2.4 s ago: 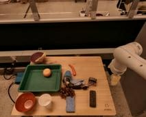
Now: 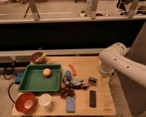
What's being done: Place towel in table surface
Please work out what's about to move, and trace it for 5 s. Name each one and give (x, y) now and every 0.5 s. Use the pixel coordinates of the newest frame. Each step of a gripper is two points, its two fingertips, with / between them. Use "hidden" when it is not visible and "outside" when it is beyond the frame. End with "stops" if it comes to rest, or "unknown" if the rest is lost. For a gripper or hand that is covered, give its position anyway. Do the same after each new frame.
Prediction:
robot's right gripper: (103, 86)/(97, 69) (97, 86)/(90, 70) (93, 86)/(86, 70) (89, 87)/(82, 71) (87, 87)/(79, 71) (86, 86)/(77, 72) (84, 87)/(76, 72) (83, 88)/(74, 74) (83, 89)/(74, 76) (85, 91)/(76, 78) (84, 88)/(75, 76)

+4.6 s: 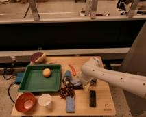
small blue-gray towel: (77, 82) (77, 82) (77, 82) (77, 82) (77, 82) (77, 82) (77, 82) (77, 81) (78, 80) (78, 79) (79, 78)
robot's right gripper: (85, 91)/(76, 78) (83, 88)/(75, 75) (81, 83)/(76, 75) (82, 83)/(75, 73) (84, 83)/(76, 73) (84, 82)/(75, 74) (84, 82)/(73, 76) (84, 83)/(73, 79) (82, 84)/(75, 81) (80, 81)/(79, 81) (82, 81)/(77, 80)

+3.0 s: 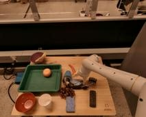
small blue-gray towel: (77, 82) (77, 81) (78, 80) (78, 79) (79, 78) (79, 77) (79, 76) (80, 75) (80, 75) (81, 74) (81, 73)
robot's right gripper: (84, 82)/(73, 76) (84, 83)/(73, 79) (82, 84)/(75, 81) (80, 81)/(79, 81) (82, 81)/(77, 80) (84, 81)/(78, 79) (83, 80)/(82, 79) (81, 77)/(80, 76) (83, 72)/(82, 71) (84, 71)/(79, 70) (84, 72)/(81, 71)

